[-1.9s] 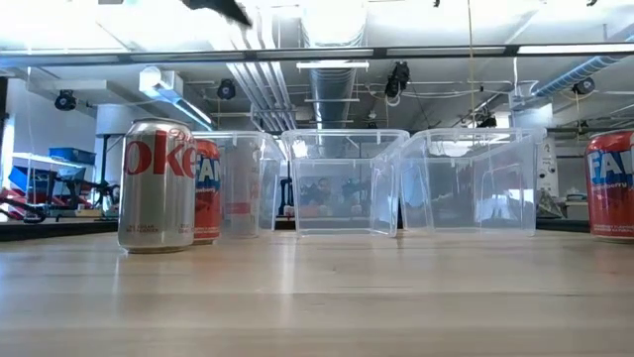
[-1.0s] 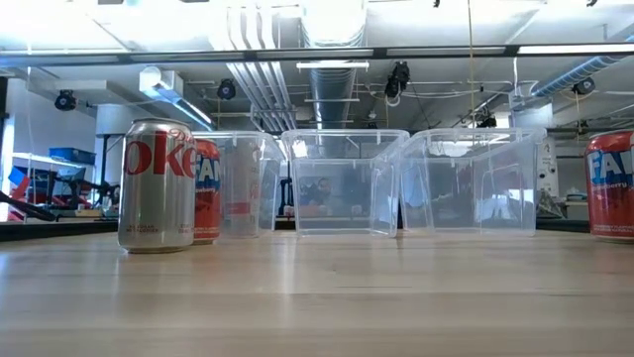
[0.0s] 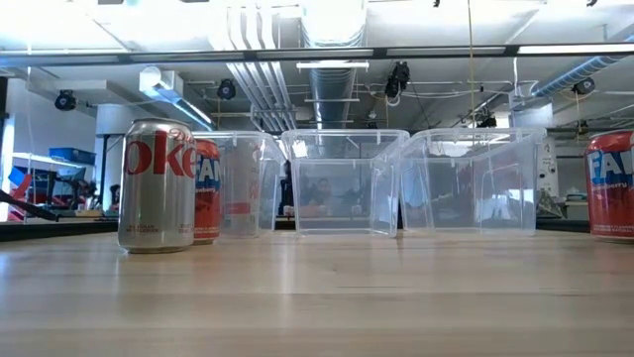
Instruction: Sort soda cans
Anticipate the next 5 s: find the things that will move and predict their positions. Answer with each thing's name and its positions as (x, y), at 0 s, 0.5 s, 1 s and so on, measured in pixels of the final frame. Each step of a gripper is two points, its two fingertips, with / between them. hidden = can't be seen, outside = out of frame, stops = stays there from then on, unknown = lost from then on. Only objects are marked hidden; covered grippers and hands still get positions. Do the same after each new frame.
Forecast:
slim white can with red band: hidden (575, 50) (352, 107) (331, 161) (329, 165) (329, 165) (329, 165) (329, 165) (330, 165) (327, 166) (322, 168)
left gripper: outside outside outside (203, 0)/(210, 13) (248, 0)/(245, 6) (310, 11)/(299, 34) (342, 38)/(315, 75) (353, 69)/(320, 96) (363, 101)/(326, 117) (354, 121)/(317, 129) (346, 133)/(309, 135)
right gripper: outside outside (363, 60)/(342, 58) (338, 108)/(319, 104) (348, 49)/(316, 76) outside (540, 29)/(560, 0) (536, 37)/(556, 9) (532, 45)/(552, 18) (542, 53)/(563, 28) (554, 57)/(575, 34)

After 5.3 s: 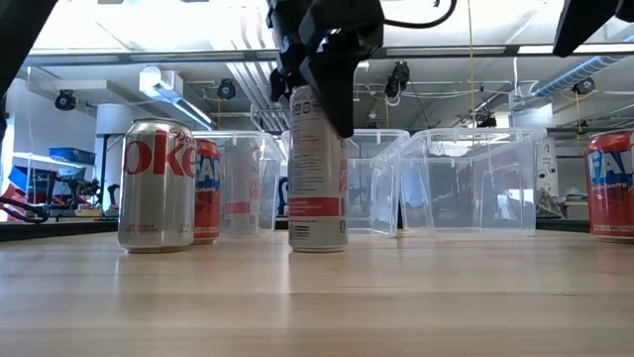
slim white can with red band: (318, 169) (315, 169) (319, 101) (292, 75) (262, 90) (257, 117) (257, 138) (257, 160) (251, 171) (251, 181) (249, 184)
left gripper: (348, 137)/(309, 135) (337, 137)/(302, 135) (335, 67)/(299, 71) (305, 47)/(272, 50) (274, 70)/(244, 69) (270, 99)/(242, 97) (271, 118)/(244, 114) (269, 139)/(244, 135) (259, 153)/(239, 148) (261, 167)/(240, 162) (263, 169)/(238, 164)
right gripper: (558, 57)/(579, 32) (572, 52)/(592, 28) (569, 44)/(590, 21) (565, 40)/(585, 18) (562, 40)/(583, 18) (564, 42)/(585, 19) (566, 44)/(587, 21) (570, 45)/(590, 22) (580, 44)/(600, 21) stops

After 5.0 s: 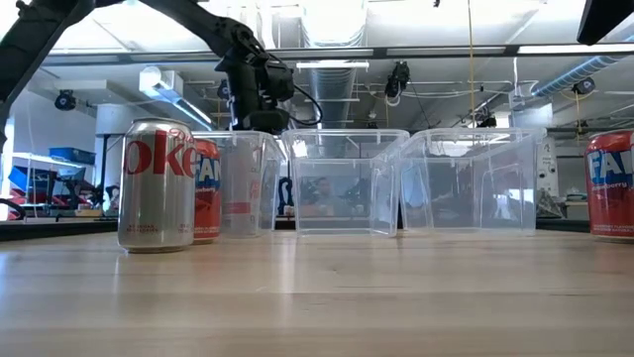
left gripper: (263, 169)/(238, 164) (266, 171)/(236, 166) (266, 172)/(233, 166) (266, 173)/(230, 167) (265, 162)/(234, 158) (272, 105)/(255, 113) (265, 13)/(253, 34) (192, 17)/(177, 12) (131, 81)/(106, 72) (110, 130)/(74, 124) (127, 202)/(109, 198)
right gripper: (582, 44)/(603, 21) (584, 43)/(605, 20) (583, 43)/(603, 20) (581, 44)/(602, 21) (579, 46)/(600, 23) (563, 40)/(583, 18) (515, 17)/(532, 0) (499, 11)/(517, 0) (488, 32)/(512, 1) (491, 45)/(520, 5) (489, 45)/(520, 5)

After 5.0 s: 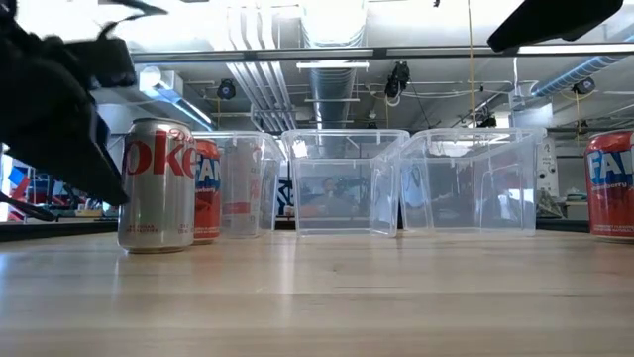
silver Diet Coke can: (157, 185) (183, 181) (284, 172) (353, 167) (375, 167) (361, 168) (354, 167) (373, 164) (421, 163) (425, 162) (428, 162)
left gripper: (127, 202)/(109, 198) (192, 203)/(158, 198) (317, 213)/(267, 207) (396, 215)/(339, 210) (408, 206)/(357, 204) (346, 178)/(315, 191) (298, 169)/(287, 190) (316, 154)/(295, 177) (360, 158)/(325, 183) (364, 138)/(328, 162) (361, 132)/(325, 158)
right gripper: (489, 45)/(520, 5) (485, 47)/(518, 5) (477, 62)/(516, 12) (452, 71)/(485, 19) (404, 69)/(411, 23) (371, 129)/(335, 106) (369, 127)/(310, 101) (365, 124)/(360, 120) (396, 121)/(420, 116) (399, 114)/(432, 104) (399, 109)/(442, 98)

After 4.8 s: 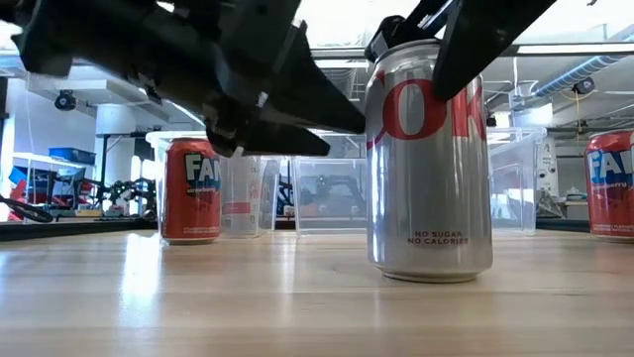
silver Diet Coke can: (428, 162) (428, 162) (465, 164) (482, 166) (471, 167) (419, 171) (368, 174) (342, 181) (355, 191) stops
left gripper: (367, 126)/(330, 150) (354, 140)/(318, 171) (386, 167)/(336, 181) (352, 162)/(309, 177) (323, 165)/(285, 181) (333, 196)/(289, 208) (344, 226)/(294, 235) (335, 242)/(285, 250) (299, 235)/(255, 246) (272, 211)/(236, 223) (248, 182)/(219, 196)
right gripper: (401, 109)/(440, 97) (396, 109)/(446, 100) (399, 133)/(468, 112) (425, 144)/(502, 133) (426, 152)/(499, 149) (386, 154)/(437, 156) (347, 157)/(374, 163) (328, 163)/(342, 172) (339, 174)/(355, 182) (335, 164)/(355, 169) (327, 149)/(353, 149)

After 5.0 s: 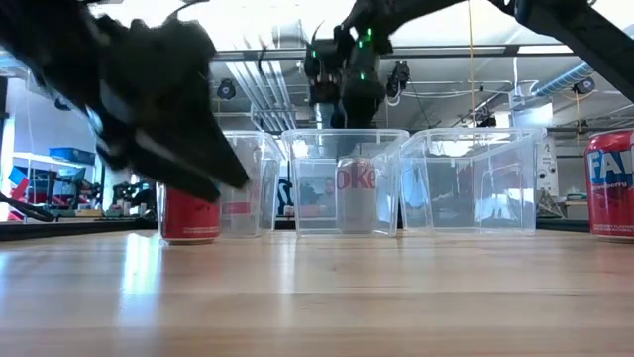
left gripper: (248, 182)/(219, 196) (142, 106)/(124, 102) outside outside outside outside outside outside outside outside outside
right gripper: (327, 149)/(353, 149) (334, 45)/(349, 28) (338, 20)/(349, 2) (345, 26)/(357, 6) outside outside (308, 13)/(319, 0) (304, 21)/(315, 2) stops

